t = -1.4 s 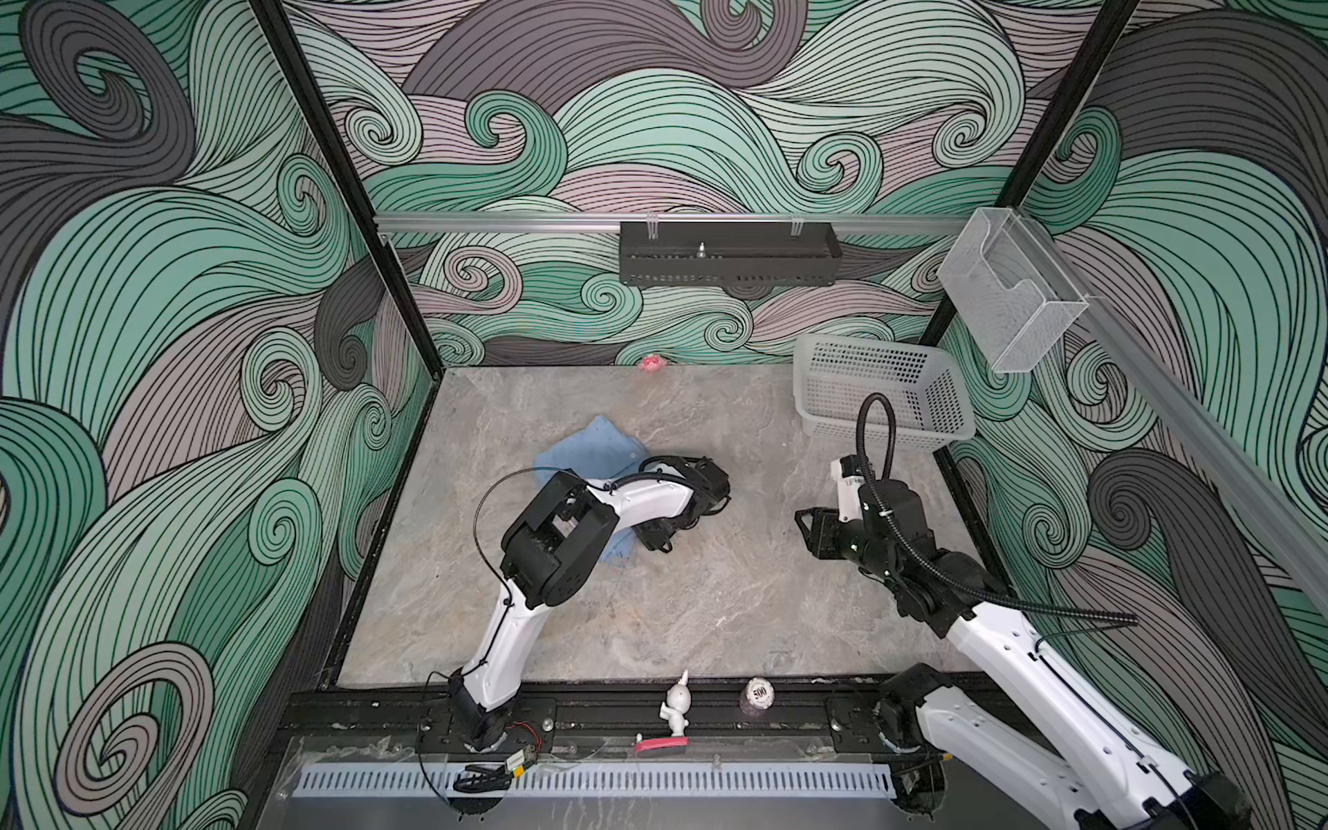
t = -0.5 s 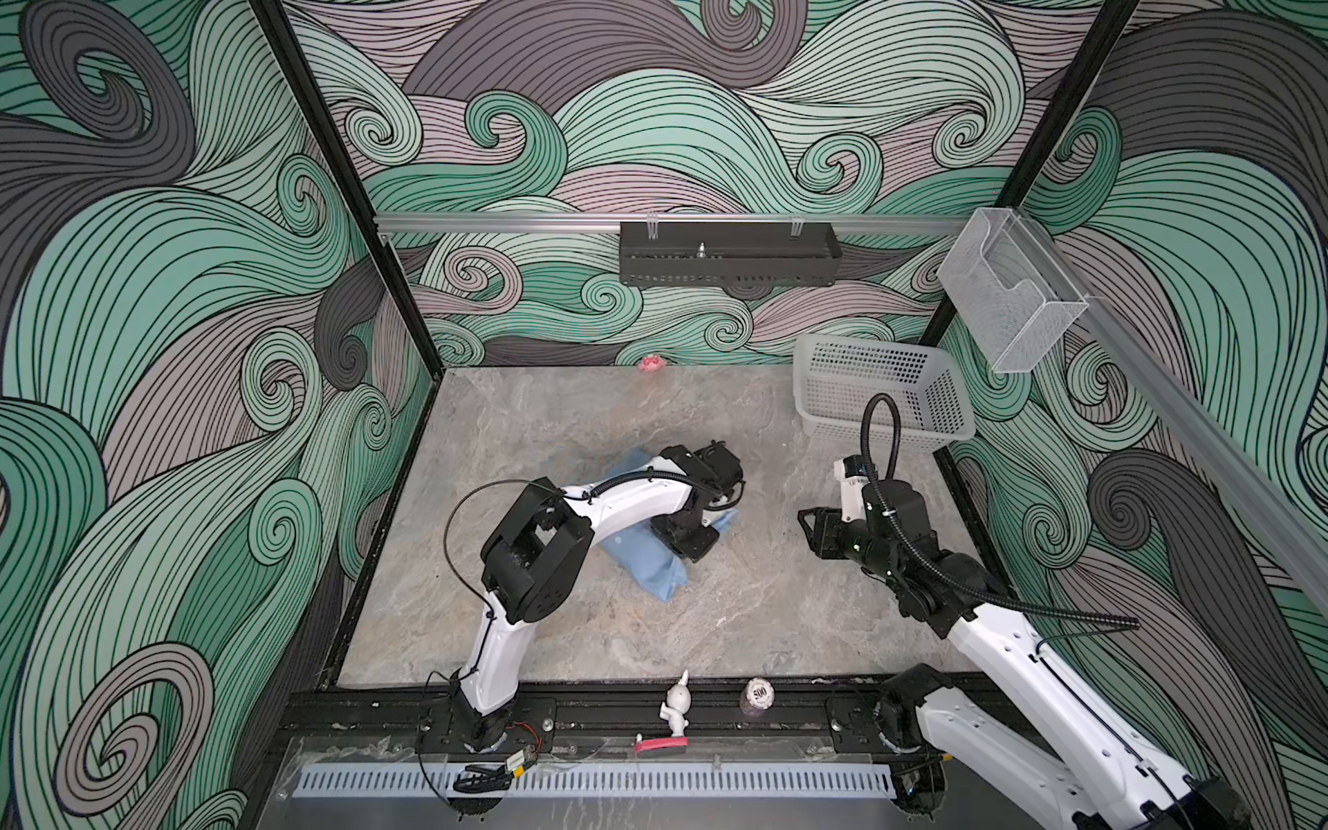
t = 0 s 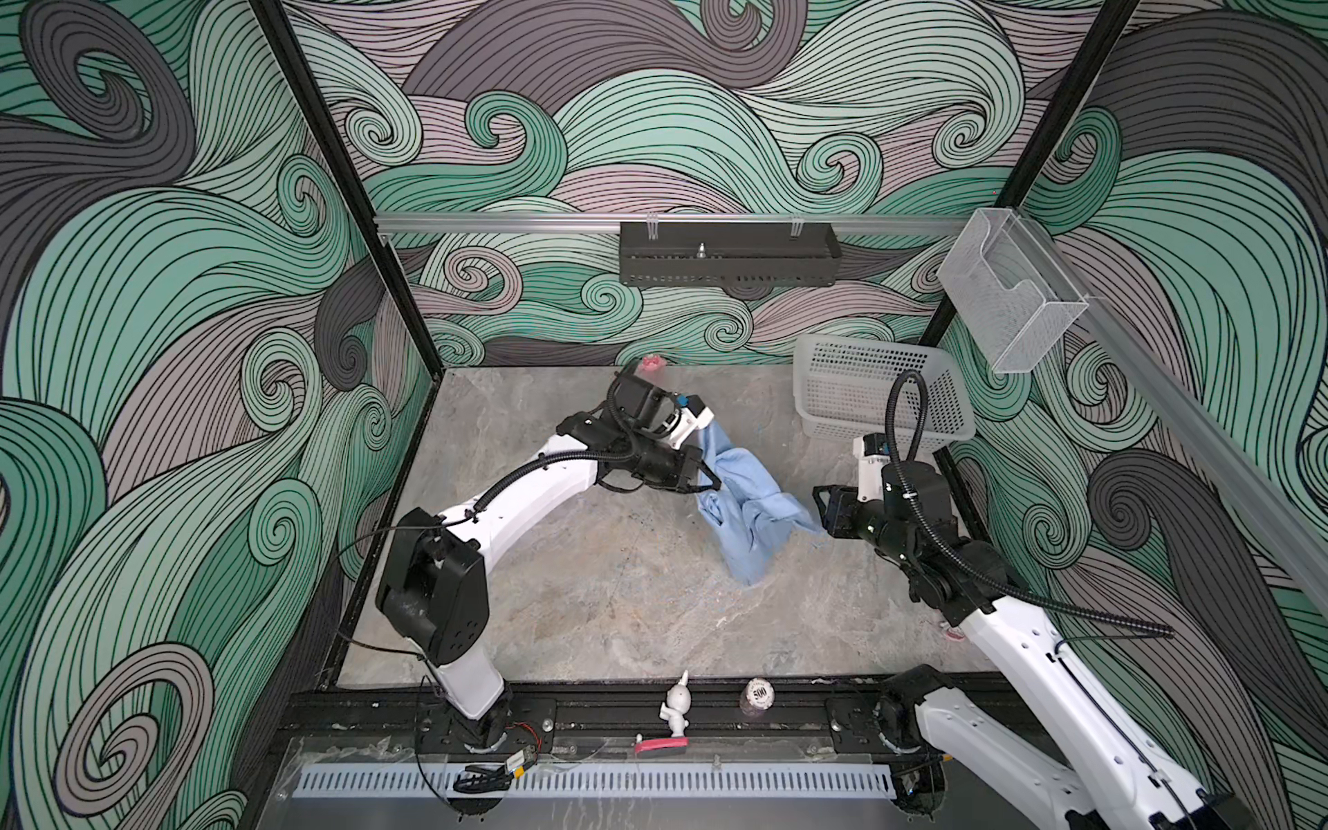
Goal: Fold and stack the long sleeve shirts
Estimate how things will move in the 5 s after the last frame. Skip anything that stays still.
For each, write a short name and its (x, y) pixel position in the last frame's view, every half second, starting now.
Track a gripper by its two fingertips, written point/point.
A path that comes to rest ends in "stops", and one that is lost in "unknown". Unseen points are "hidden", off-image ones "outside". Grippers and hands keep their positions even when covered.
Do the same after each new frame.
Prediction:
light blue collared shirt: (747, 508) (730, 511) (713, 514) (699, 518) (699, 526) (696, 531) (693, 529) (691, 529) (678, 522) (665, 521) (662, 521)
robot's left gripper: (718, 486)/(719, 486) (666, 534)/(667, 534) (657, 536)/(658, 535) (657, 536)/(657, 536) (630, 539)/(645, 536) (617, 532)/(637, 528) (629, 517)/(647, 513) (635, 515)/(635, 515) (605, 509)/(605, 509) (590, 517)/(590, 517) (591, 496)/(608, 491)
robot's right gripper: (814, 490)/(837, 492) (789, 505)/(815, 507) (749, 534)/(774, 544) (697, 498)/(716, 503) (739, 545)/(768, 546) (746, 518)/(772, 523) (741, 502)/(758, 505) (745, 493)/(746, 493) (727, 477)/(727, 477) stops

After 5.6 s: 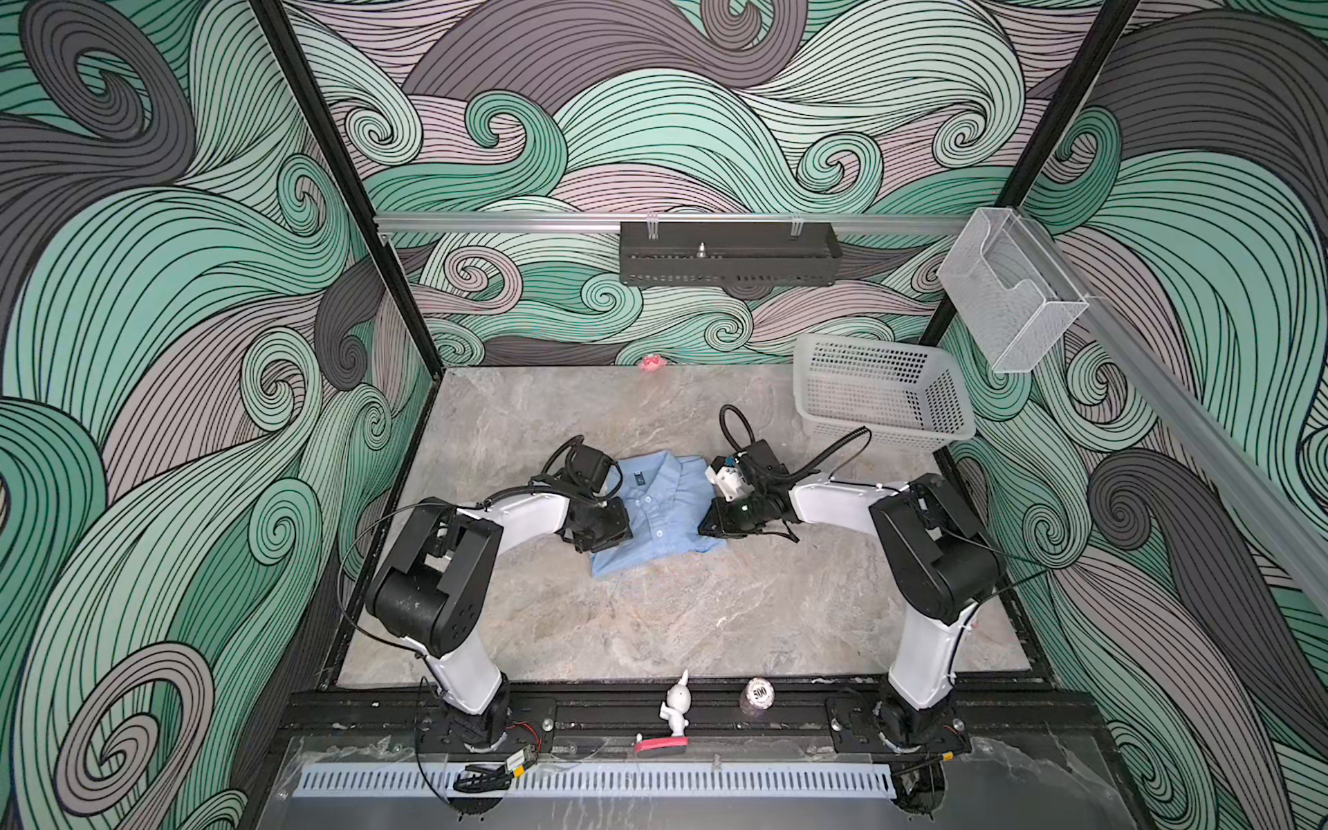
light blue collared shirt: (656, 510) (604, 498) (604, 500) (561, 472) (517, 446) (494, 417) (486, 407) stops
robot's left gripper: (617, 542)/(629, 536) (548, 513)/(570, 505) (576, 530)/(622, 521) (532, 496)/(570, 490) (490, 464)/(530, 464) (469, 427)/(508, 433) (473, 407)/(513, 417) (452, 409)/(508, 404) (456, 487)/(506, 467) (439, 500)/(488, 476) (443, 502)/(490, 481)
robot's right gripper: (699, 533)/(704, 533) (644, 518)/(663, 516) (689, 502)/(712, 496) (708, 505)/(731, 500) (721, 491)/(744, 487) (725, 487)/(748, 485) (736, 479)/(760, 478) (793, 477)/(844, 473) (851, 484)/(908, 493) (845, 491)/(898, 500) (833, 470)/(883, 476)

